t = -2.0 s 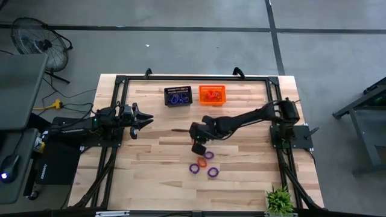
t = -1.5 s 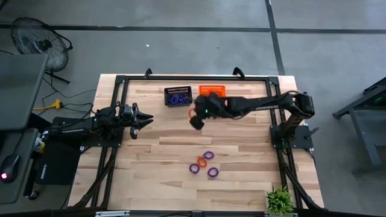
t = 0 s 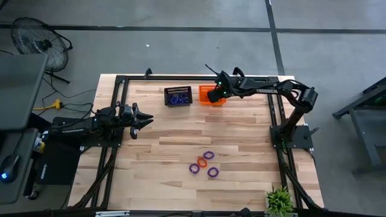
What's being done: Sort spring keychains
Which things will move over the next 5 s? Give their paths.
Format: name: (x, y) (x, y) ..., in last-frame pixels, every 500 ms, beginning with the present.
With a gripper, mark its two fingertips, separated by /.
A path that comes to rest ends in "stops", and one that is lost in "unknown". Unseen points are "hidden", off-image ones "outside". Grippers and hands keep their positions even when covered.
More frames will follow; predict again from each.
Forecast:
purple spring keychain: (209, 155) (209, 155) (209, 155) (209, 155) (209, 155) (209, 155) (209, 155) (209, 155) (205, 148) (189, 128) (176, 93)
robot's right gripper: (216, 93)/(218, 93) (212, 95)/(215, 93) (201, 108)/(203, 106) (205, 134)/(204, 130) (209, 148)/(208, 143) (211, 154)/(211, 149) (210, 156)/(209, 152) (209, 151)/(209, 150) (208, 147)/(208, 147) (190, 127)/(190, 126) (177, 90)/(177, 90)

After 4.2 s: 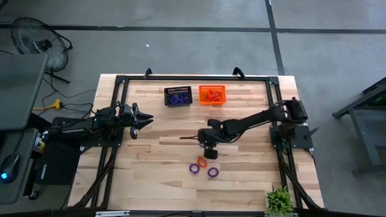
purple spring keychain: (203, 144) (182, 115) (174, 86) (175, 91) (176, 95) stops
robot's right gripper: (204, 141)/(205, 141) (182, 112)/(182, 111) (176, 83)/(176, 83) (171, 88)/(171, 88) (179, 94)/(179, 93) (179, 94)/(181, 91) (175, 103)/(177, 100) (192, 135)/(192, 132) (200, 157)/(199, 152) (203, 169)/(202, 163) (207, 170)/(206, 165)

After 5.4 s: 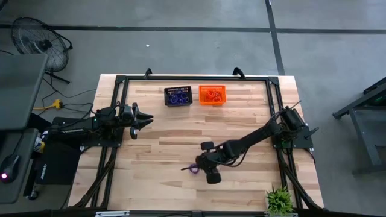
robot's right gripper: (201, 169)/(201, 164) (201, 168)/(200, 163) (202, 169)/(201, 164) (204, 166)/(204, 165) (204, 157)/(204, 156) (200, 123)/(200, 123) (207, 91)/(207, 91) (209, 86)/(211, 85) (204, 91)/(207, 88) (196, 121)/(196, 117) (197, 159)/(196, 153)

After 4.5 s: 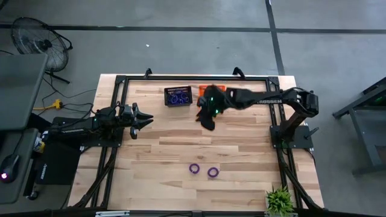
purple spring keychain: (194, 168) (194, 168) (194, 168) hidden hidden hidden hidden hidden (172, 95) stops
robot's right gripper: (196, 121)/(196, 117) (197, 159)/(196, 153) (198, 175)/(196, 170) (200, 173)/(197, 168) (198, 173)/(195, 169) (200, 175)/(198, 171) (199, 171)/(198, 171) (186, 153)/(186, 152) (167, 113)/(168, 112) (175, 89)/(176, 88) (176, 92)/(177, 91)

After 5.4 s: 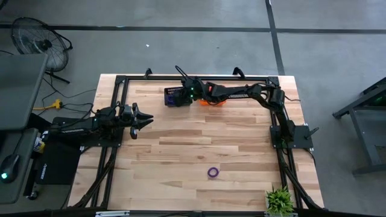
purple spring keychain: (213, 172) (213, 172) (213, 172) (213, 172) hidden hidden hidden hidden hidden (173, 149) (166, 125)
robot's right gripper: (174, 93)/(177, 91) (176, 107)/(177, 105) (206, 140)/(206, 136) (213, 158)/(212, 153) (212, 170)/(210, 166) (212, 173)/(211, 169) (211, 173)/(209, 169) (210, 171)/(210, 170) (207, 169)/(207, 168) (184, 160)/(184, 159) (162, 124)/(162, 123)

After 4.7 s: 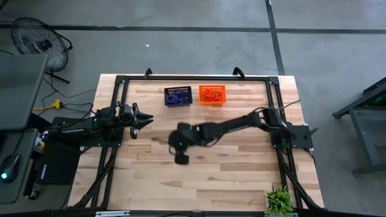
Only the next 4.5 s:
purple spring keychain: (173, 149) (162, 109) hidden hidden hidden hidden (183, 96) stops
robot's right gripper: (173, 148)/(173, 147) (162, 107)/(162, 106) (174, 83)/(174, 83) (183, 84)/(184, 83) (182, 91)/(183, 91) (181, 94)/(184, 92) (187, 105)/(190, 102) (193, 130)/(193, 129) (212, 139)/(212, 139) (231, 132)/(231, 132)

